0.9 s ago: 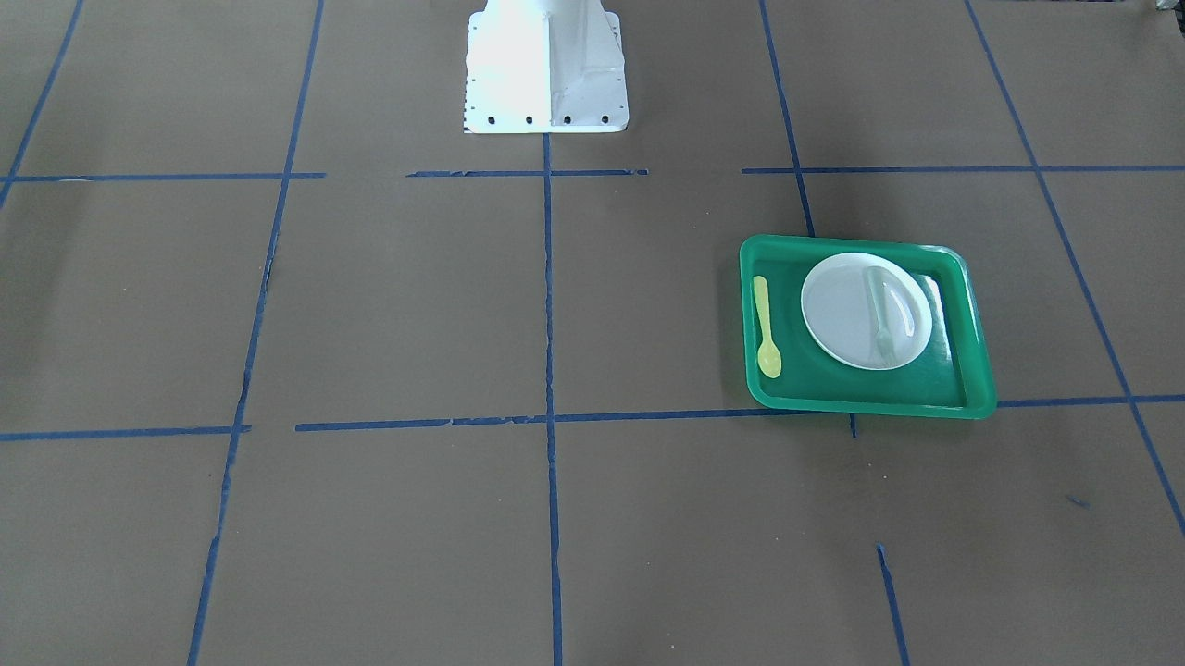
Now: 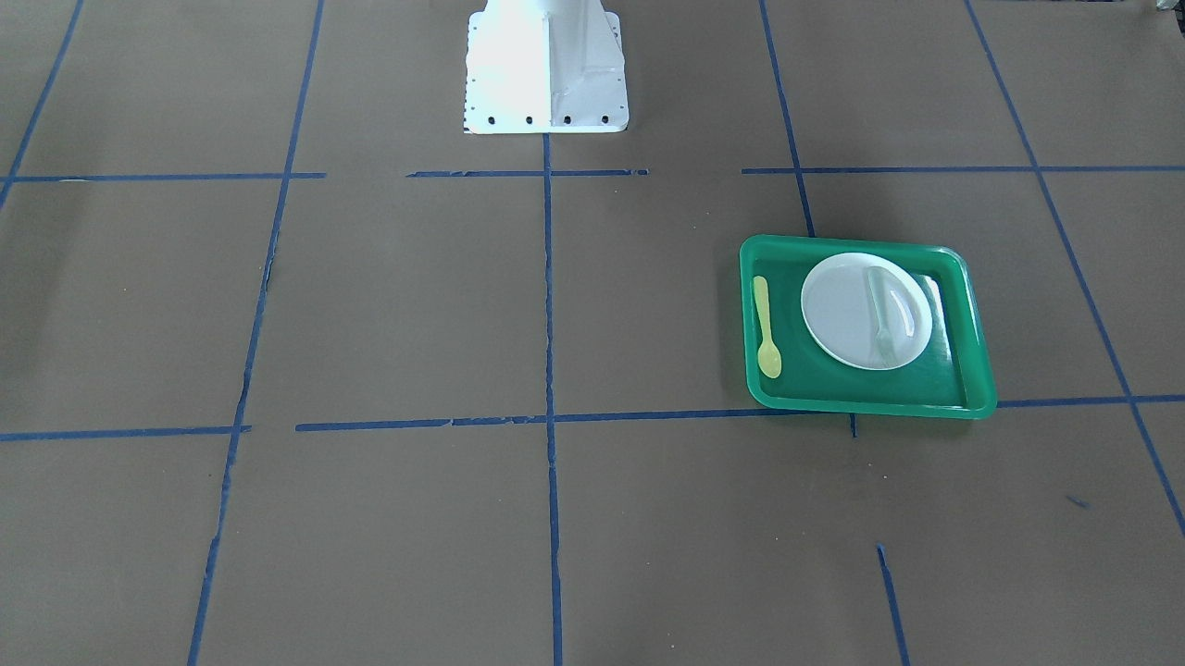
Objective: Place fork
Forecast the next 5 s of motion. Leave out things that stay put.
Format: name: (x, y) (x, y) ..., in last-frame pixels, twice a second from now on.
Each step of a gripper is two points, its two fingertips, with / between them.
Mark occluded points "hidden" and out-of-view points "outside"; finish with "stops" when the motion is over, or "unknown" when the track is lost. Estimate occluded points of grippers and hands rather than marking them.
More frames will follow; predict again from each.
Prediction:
pale translucent plastic fork: (881, 313) (881, 313) (881, 313) (881, 313) (881, 313) (881, 314) (880, 317) (880, 320) (909, 327) (941, 333) (963, 339)
black robot gripper: outside outside (969, 294)/(1040, 304) (922, 299)/(982, 307) (875, 304)/(925, 310) (862, 305)/(900, 310) (866, 305)/(893, 309) (870, 305)/(885, 307) (899, 311)/(914, 313) (930, 317)/(945, 319) (961, 321)/(982, 322)

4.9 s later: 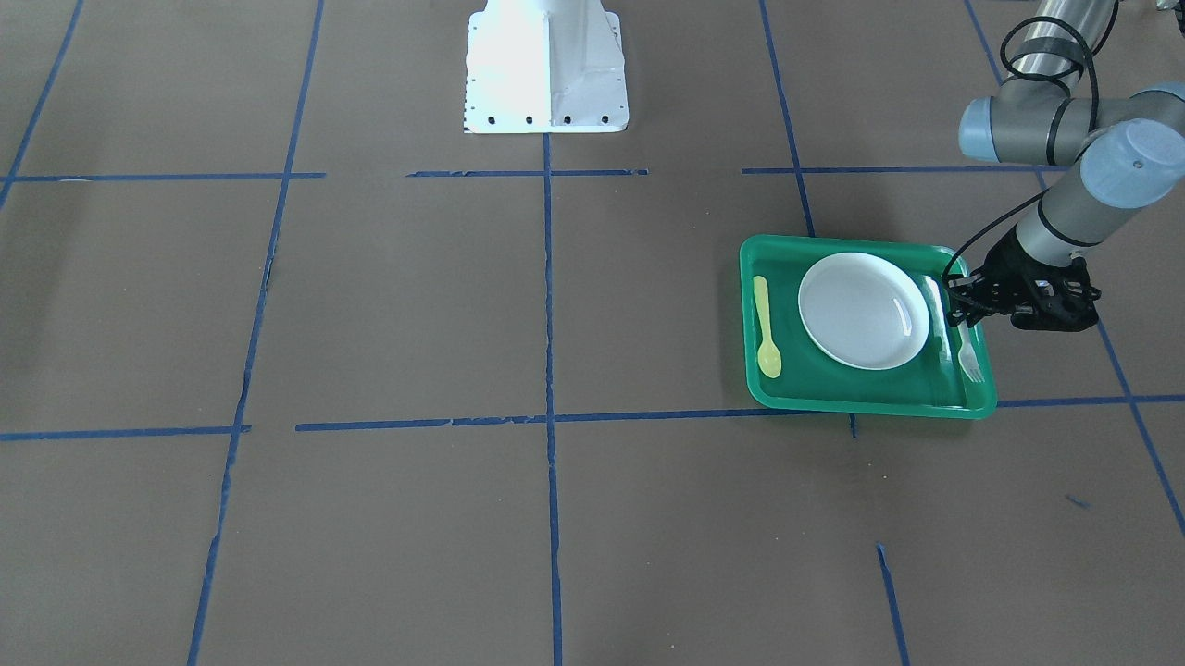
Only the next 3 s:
black robot gripper: (954, 322)/(968, 324) (987, 316)/(1025, 318) (1020, 311)/(1082, 313) (1044, 307)/(1122, 309) outside outside outside

